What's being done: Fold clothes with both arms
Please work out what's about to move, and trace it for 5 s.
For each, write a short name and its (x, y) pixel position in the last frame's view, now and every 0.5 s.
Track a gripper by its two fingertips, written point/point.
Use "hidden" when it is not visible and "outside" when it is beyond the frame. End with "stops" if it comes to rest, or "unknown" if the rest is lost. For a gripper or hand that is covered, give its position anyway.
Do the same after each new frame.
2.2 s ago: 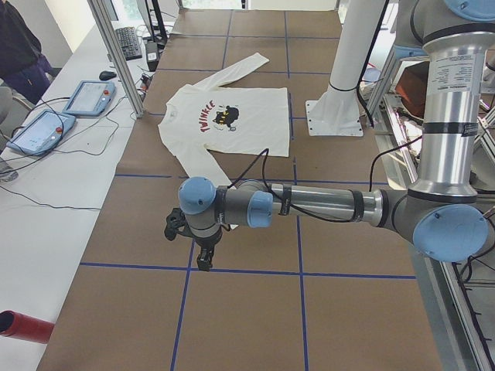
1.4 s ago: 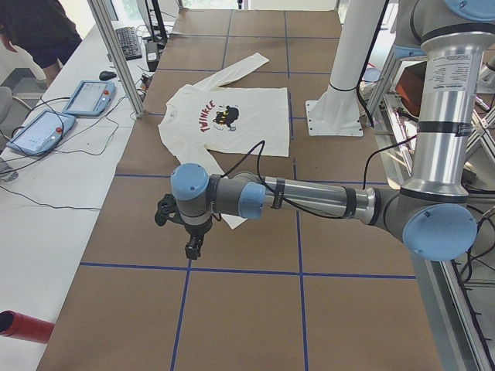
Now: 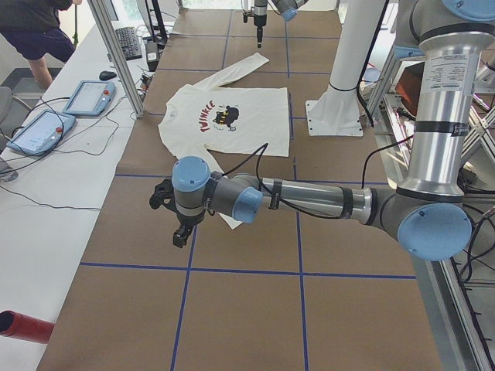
robot's right gripper: (259, 48)/(259, 42) (261, 56)/(261, 49) (263, 59)/(263, 52) (263, 60)/(263, 53) (263, 60)/(263, 55) (263, 60)/(263, 57) (262, 57)/(262, 57) (250, 58)/(250, 58) (221, 65)/(221, 65) (194, 72)/(194, 72) (188, 101)/(188, 101)

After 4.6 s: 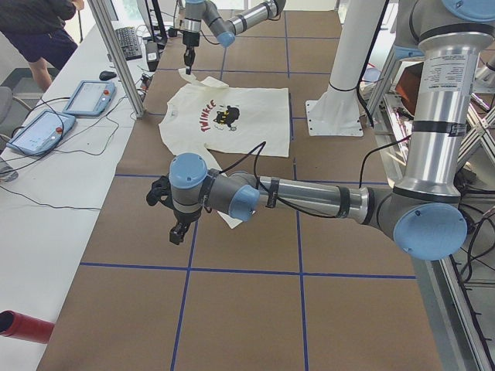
robot's left gripper: (180, 239)/(195, 216) (180, 239)/(195, 216) (181, 240)/(195, 217) (178, 248)/(193, 224) (176, 246)/(189, 222) (188, 223)/(194, 200) (211, 211)/(212, 189) (232, 214)/(229, 194) (240, 223)/(236, 205) (245, 225)/(239, 207) (245, 227)/(240, 211)
robot's right gripper: (190, 73)/(190, 73) (189, 106)/(189, 105) (196, 119)/(196, 119) (203, 130)/(203, 128) (205, 131)/(205, 126) (203, 111)/(206, 104) (211, 83)/(212, 75) (221, 59)/(220, 52) (226, 52)/(225, 45) stops

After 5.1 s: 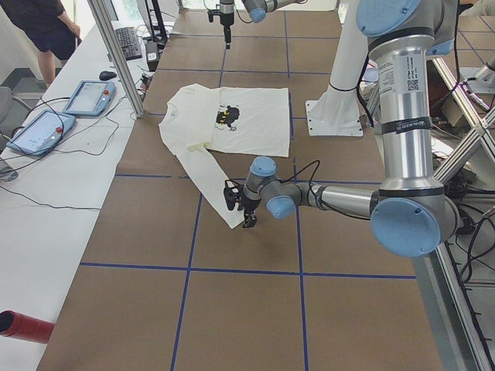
cream long-sleeve printed shirt: (220, 129) (220, 129) (220, 129) (220, 129) (220, 127) (220, 125) (221, 123) stops
robot's left gripper: (244, 227)/(240, 211) (243, 224)/(240, 213) (242, 220)/(241, 215) (240, 211)/(240, 211) (225, 185)/(225, 184) (203, 136)/(203, 135) (193, 86)/(193, 86) (195, 74)/(195, 74) (199, 70)/(199, 70) (206, 76)/(206, 75) (209, 82)/(208, 69)
robot's right gripper: (228, 49)/(227, 43) (228, 49)/(227, 42) (228, 49)/(227, 42) (230, 49)/(229, 42) (236, 46)/(235, 39) (239, 42)/(239, 34) stops

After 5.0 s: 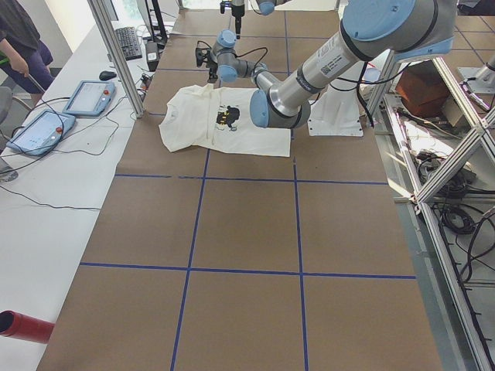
robot's left gripper: (209, 81)/(208, 69) (208, 88)/(208, 73) (205, 95)/(204, 79) (197, 95)/(198, 80) (193, 107)/(196, 90) stops
robot's right gripper: (239, 40)/(239, 32) (237, 39)/(237, 32) (236, 39)/(236, 32) (230, 47)/(229, 40) (218, 65)/(217, 56) (207, 80)/(206, 69) (205, 94)/(203, 82) (205, 97)/(202, 85) (203, 96)/(201, 84) (203, 96)/(200, 83) (198, 87)/(195, 74)

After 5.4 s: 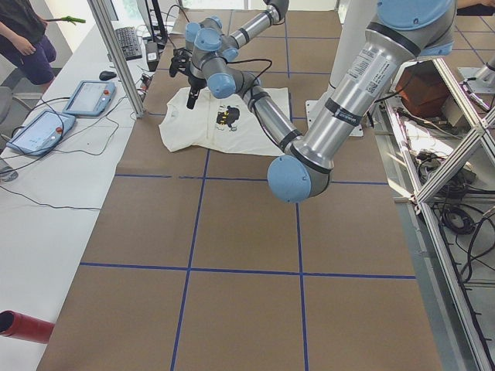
robot's left gripper: (190, 108)/(196, 91) (200, 122)/(205, 104) (216, 146)/(219, 128) (230, 150)/(231, 133) (231, 149)/(232, 132) (232, 148)/(232, 131) (232, 148)/(232, 131) (231, 148)/(231, 131) (230, 148)/(231, 130) (232, 147)/(233, 130) (254, 143)/(251, 127)
robot's right gripper: (196, 81)/(193, 68) (211, 77)/(209, 67) (244, 70)/(244, 62) (276, 84)/(278, 76) (285, 92)/(288, 84) (285, 92)/(288, 83) (286, 92)/(288, 85) (286, 92)/(288, 88) (286, 91)/(287, 89) (287, 90)/(287, 90) (285, 86)/(285, 86)

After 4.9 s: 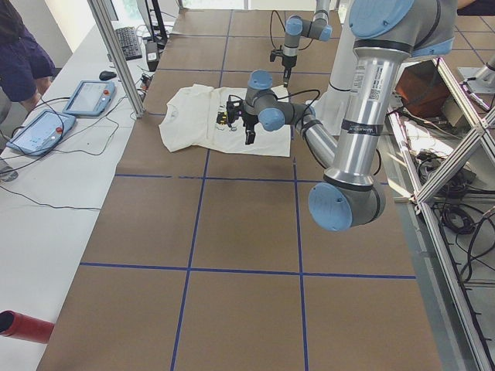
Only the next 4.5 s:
robot's left gripper: (245, 144)/(244, 128) (273, 144)/(268, 129) (283, 153)/(277, 139) (286, 158)/(281, 146) (287, 159)/(282, 149) (285, 158)/(283, 152) (285, 156)/(284, 153) (286, 154)/(286, 153) (288, 146)/(288, 146) (303, 132)/(303, 132)
robot's right gripper: (286, 88)/(286, 88) (284, 84)/(284, 83) (283, 82)/(283, 82) (282, 82)/(282, 82) (282, 82)/(282, 82) (282, 82)/(282, 82) (282, 82)/(282, 82) (282, 82)/(282, 81) (285, 79)/(285, 78) (298, 70)/(298, 70)

